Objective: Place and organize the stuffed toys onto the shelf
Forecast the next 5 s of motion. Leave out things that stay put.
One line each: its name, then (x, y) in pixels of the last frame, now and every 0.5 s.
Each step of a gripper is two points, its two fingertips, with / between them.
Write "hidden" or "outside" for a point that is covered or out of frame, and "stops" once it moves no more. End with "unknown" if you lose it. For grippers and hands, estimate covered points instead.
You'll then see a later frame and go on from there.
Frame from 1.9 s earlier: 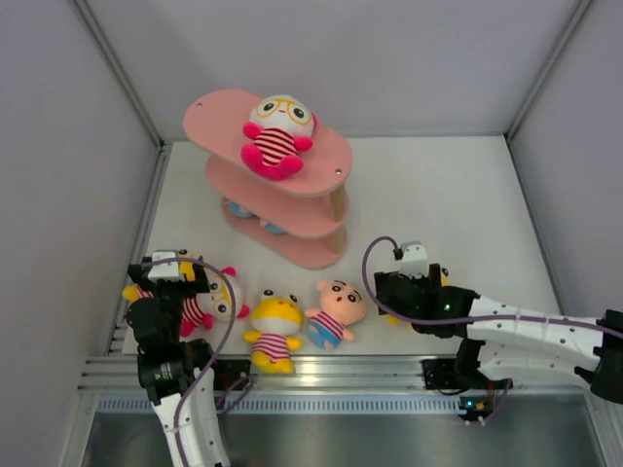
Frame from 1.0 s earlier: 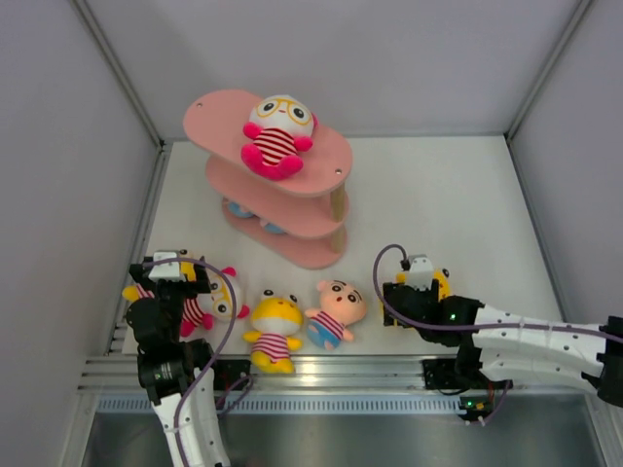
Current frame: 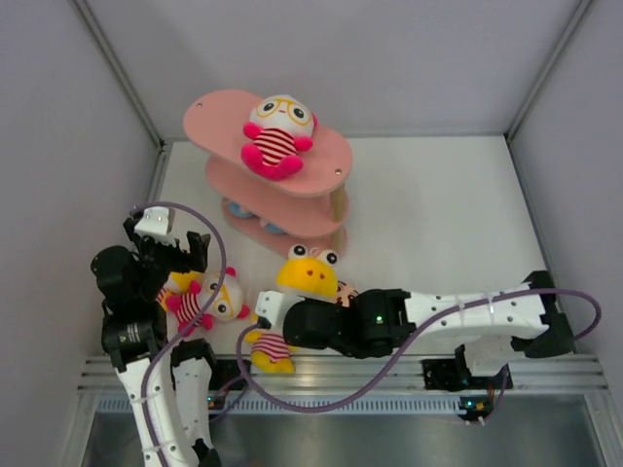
yellow frog plush: (304, 290) (282, 235) (288, 194) (289, 183) (289, 185) (289, 188) (292, 184) stops
robot's left gripper: (170, 226)/(208, 234) (160, 237)/(201, 243) (162, 241)/(202, 247) (168, 244)/(207, 250) (171, 244)/(209, 252) (160, 238)/(201, 246) (145, 240)/(186, 247) (151, 262)/(188, 271) (152, 271)/(189, 279) (154, 282)/(191, 290) (160, 284)/(196, 292)
robot's right gripper: (310, 314)/(311, 313) (285, 245)/(285, 244) (284, 226)/(287, 220) (281, 220)/(293, 203) (275, 234)/(291, 208) (259, 245)/(262, 238) (273, 227)/(274, 225) (270, 226)/(273, 219) (263, 319)/(277, 281) (280, 381)/(291, 344) (287, 361)/(288, 359)

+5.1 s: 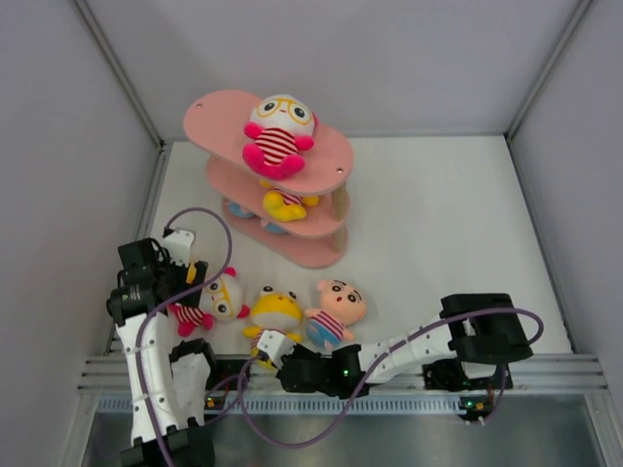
yellow frog plush: (293, 183) (293, 183) (293, 183) (293, 183) (295, 183) (300, 183) (301, 183) (306, 184) (312, 185) stops
yellow frog plush: (274, 326) (235, 308) (215, 223) (234, 172) (238, 160) (249, 164) (256, 164) (260, 168) (265, 170) stops
robot's left gripper: (160, 284)/(197, 293) (150, 277)/(189, 286) (114, 275)/(157, 283) (118, 274)/(160, 283) (123, 274)/(164, 284) (123, 275)/(164, 284) (124, 277)/(165, 286) (124, 277)/(165, 286) (125, 278)/(165, 288) (130, 281)/(169, 291) (131, 281)/(170, 292)
robot's right gripper: (286, 360)/(286, 359) (262, 331)/(262, 329) (241, 239)/(241, 238) (243, 200)/(244, 199) (254, 190)/(255, 190) (259, 203)/(260, 202) (260, 197)/(261, 196) (270, 202)/(271, 202) (282, 206)/(283, 205) (278, 207)/(281, 205) (261, 216)/(278, 205)

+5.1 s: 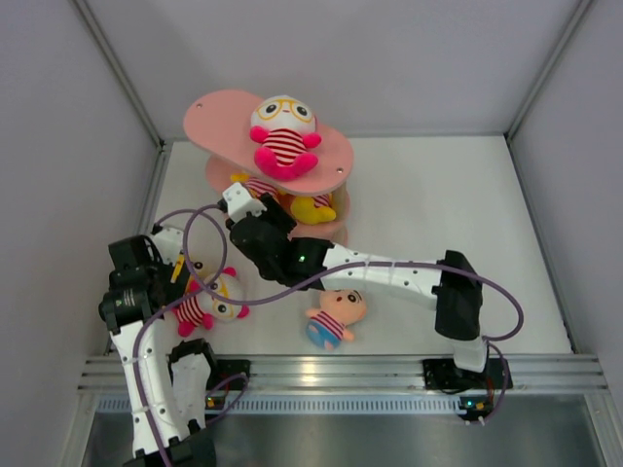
yellow frog plush: (173, 279) (173, 279) (173, 279) (173, 279) (171, 274) (166, 249) (191, 204) (200, 186) (201, 177) (211, 167) (224, 159)
robot's left gripper: (131, 281)/(170, 292) (135, 280)/(166, 291) (116, 302)/(150, 304) (122, 301)/(153, 295) (151, 298)/(151, 298) (143, 262)/(143, 262) (171, 222)/(171, 222) (180, 209)/(180, 209) (190, 196)/(190, 196) (196, 185)/(196, 185) (210, 179)/(212, 178)
robot's right gripper: (257, 219)/(276, 205) (242, 249)/(261, 221) (286, 268)/(304, 238) (293, 248)/(315, 218) (288, 239)/(312, 212) (316, 214)/(346, 192) (317, 212)/(348, 192) (320, 213)/(351, 193) stops

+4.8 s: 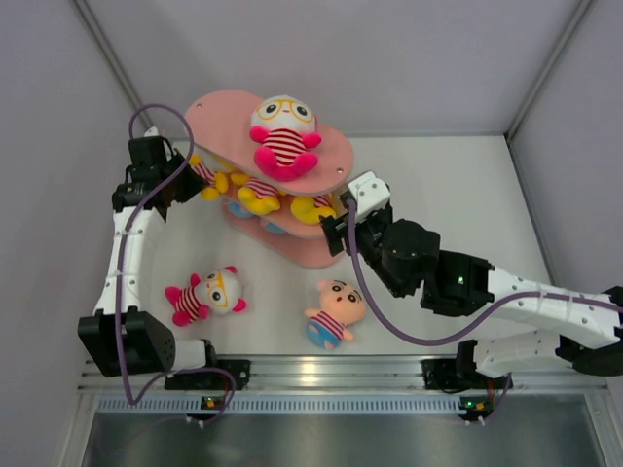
yellow frog plush: (220, 161) (230, 156) (231, 156) (233, 154) (235, 153) (234, 153) (233, 154) stops
robot's left gripper: (206, 183)/(206, 183) (211, 180)/(218, 174) (205, 180)/(220, 170) (208, 177)/(219, 170) (212, 175)/(223, 168) (209, 174)/(224, 165) (197, 165)/(217, 159) (196, 187)/(219, 187) (162, 242)/(190, 245) (160, 259)/(188, 262) (159, 260)/(187, 262)
robot's right gripper: (321, 214)/(352, 195) (321, 215)/(352, 197) (323, 220)/(355, 200) (324, 222)/(355, 202) (324, 221)/(356, 201) (325, 223)/(356, 203) (324, 230)/(354, 209) (326, 253)/(347, 232) (330, 332)/(345, 308) (330, 356)/(342, 334) (320, 340)/(320, 339)

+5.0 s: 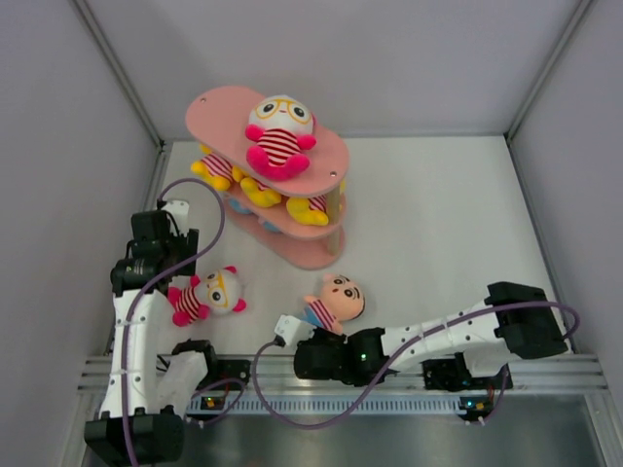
boy doll with blue shorts: (332, 306) (333, 308) (332, 312) (298, 298) (299, 267) (305, 247) (306, 234) (308, 228) (310, 226) (312, 228) (313, 230)
robot's left gripper: (159, 260)/(187, 262) (159, 260)/(187, 262) (160, 260)/(188, 262) (160, 259)/(188, 262) (160, 259)/(188, 262) (160, 260)/(188, 262) (160, 259)/(188, 262) (160, 259)/(188, 262) (162, 259)/(190, 262) (187, 276)/(212, 293) (210, 292)/(210, 292)
robot's right gripper: (315, 339)/(316, 338) (303, 336)/(315, 311) (318, 327)/(319, 326) (282, 328)/(282, 326) (295, 281)/(295, 279) (288, 269)/(288, 268) (298, 258)/(298, 257) (302, 250)/(302, 249) (305, 253)/(306, 238) (307, 262)/(309, 238) (298, 263)/(303, 238)

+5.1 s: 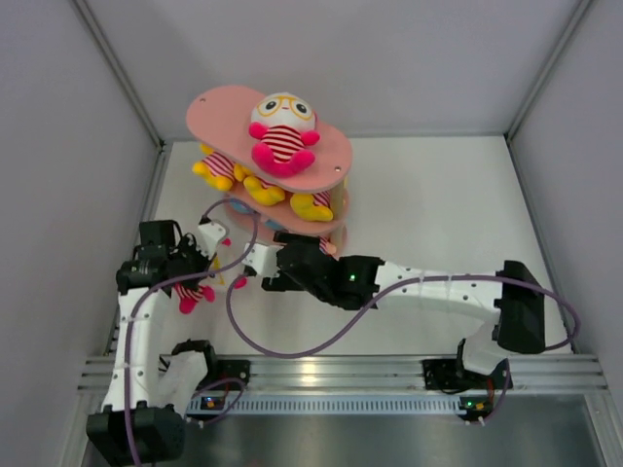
pink and white plush with glasses: (208, 275) (217, 263) (223, 255) (236, 225) (241, 212) (238, 195) (232, 185) (233, 182) (229, 187) (231, 175) (235, 147)
robot's left gripper: (205, 274)/(205, 274) (215, 263)/(215, 263) (205, 245)/(224, 267) (185, 224)/(219, 261) (191, 221)/(223, 259) (194, 217)/(225, 255) (183, 199)/(218, 242) (176, 203)/(212, 242) (188, 213)/(206, 235) (201, 214)/(202, 214) (188, 160)/(189, 160)
robot's right gripper: (285, 266)/(292, 239) (237, 281)/(249, 239) (232, 248)/(233, 246) (260, 211)/(261, 209) (264, 197)/(265, 196) (261, 184)/(262, 183) (259, 173)/(260, 171) (261, 170)/(262, 169) (255, 177)/(256, 175) (234, 168)/(262, 133) (261, 142)/(298, 106)

